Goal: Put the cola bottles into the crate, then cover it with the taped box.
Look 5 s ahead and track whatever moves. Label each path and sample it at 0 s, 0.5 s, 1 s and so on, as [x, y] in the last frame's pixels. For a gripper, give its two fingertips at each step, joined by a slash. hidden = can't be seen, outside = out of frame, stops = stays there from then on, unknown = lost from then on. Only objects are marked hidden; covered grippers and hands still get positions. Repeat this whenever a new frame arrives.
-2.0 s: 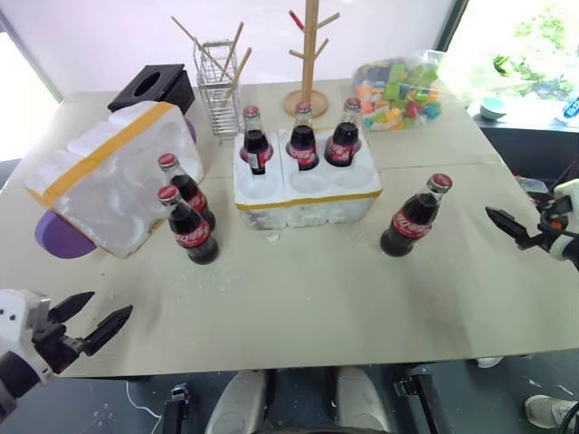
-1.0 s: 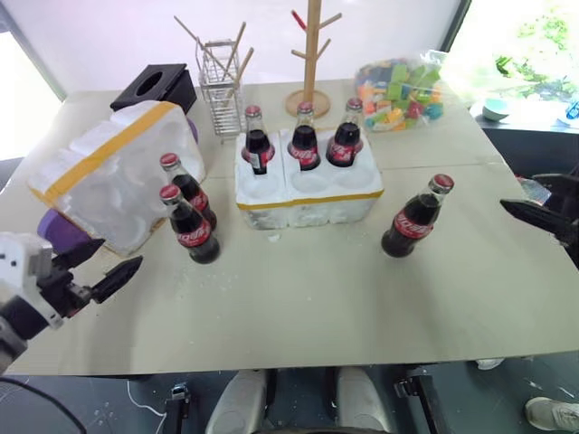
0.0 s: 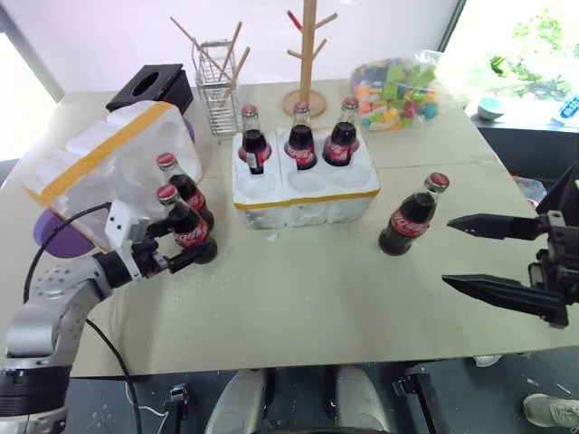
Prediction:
glass cola bottle: [191, 229] [211, 224] [278, 181] [318, 130] [320, 161] [318, 164] [316, 167] stops
glass cola bottle: [190, 195] [194, 193] [196, 192] [196, 192] [196, 192] [196, 192] [196, 192] [196, 192] [196, 189] [218, 167] [255, 146]
left gripper: [183, 220]/[210, 244] [204, 217]/[229, 239] [274, 172]/[292, 208] [319, 129]/[339, 145] [321, 163]/[337, 177] [251, 172]/[271, 191] [180, 182]/[206, 205] [176, 180]/[199, 203] [189, 177]/[207, 197] [214, 157]/[229, 174] [247, 133]/[261, 153]
right gripper: [446, 224]/[441, 278] [432, 219]/[424, 269] [431, 212]/[418, 259] [435, 222]/[417, 263] [432, 220]/[413, 260] [426, 219]/[408, 260] [420, 217]/[404, 259] [413, 216]/[398, 257] [413, 217]/[397, 257] [417, 218]/[399, 255] [430, 222]/[407, 254]

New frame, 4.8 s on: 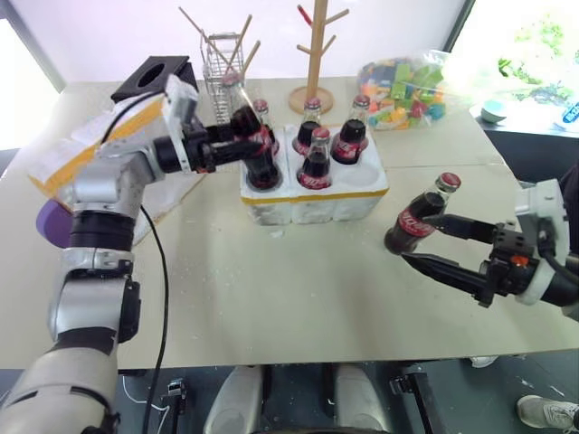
glass cola bottle: [316, 168] [316, 168] [315, 168] [309, 168] [304, 167] stops
glass cola bottle: [252, 138] [261, 159] [260, 169] [256, 171] [253, 172] stops
glass cola bottle: [419, 218] [419, 218] [418, 216] [416, 205] [413, 195] [381, 150] [352, 156] [346, 162] stops
white foam box with yellow tape: [119, 169] [119, 169] [118, 170] [114, 172] [111, 175] [108, 176] [108, 176] [105, 177] [103, 177] [103, 177] [111, 166]
left gripper: [251, 128]/[263, 146] [243, 140]/[258, 165] [228, 144]/[241, 178] [230, 164]/[241, 202] [232, 184]/[241, 226] [225, 182]/[236, 222] [216, 178]/[231, 217] [94, 195]/[114, 234] [9, 211]/[22, 247] [32, 217]/[46, 248] [51, 209]/[66, 229]
right gripper: [421, 220]/[401, 254] [443, 225]/[417, 253] [459, 224]/[428, 242] [436, 206]/[408, 221] [412, 188]/[389, 200] [374, 150]/[353, 162] [352, 148]/[329, 164] [391, 154]/[367, 179] [415, 149]/[392, 184] [403, 139]/[385, 184] [399, 148]/[384, 193]

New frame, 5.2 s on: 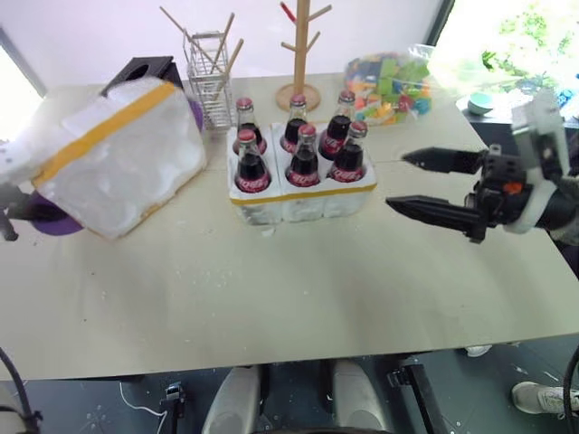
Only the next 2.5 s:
white foam box with yellow tape: [117, 158] [206, 34] [288, 88] [302, 119] [301, 137] [301, 137]
left gripper: [58, 202]/[72, 215] [149, 93]/[156, 112] [203, 88]/[207, 105] [204, 120]/[210, 134] [150, 122]/[161, 132] [75, 130]/[90, 159]
right gripper: [400, 157]/[385, 200] [404, 170]/[385, 207] [405, 163]/[381, 196] [407, 162]/[381, 193] [417, 173]/[393, 200] [449, 162]/[423, 188]

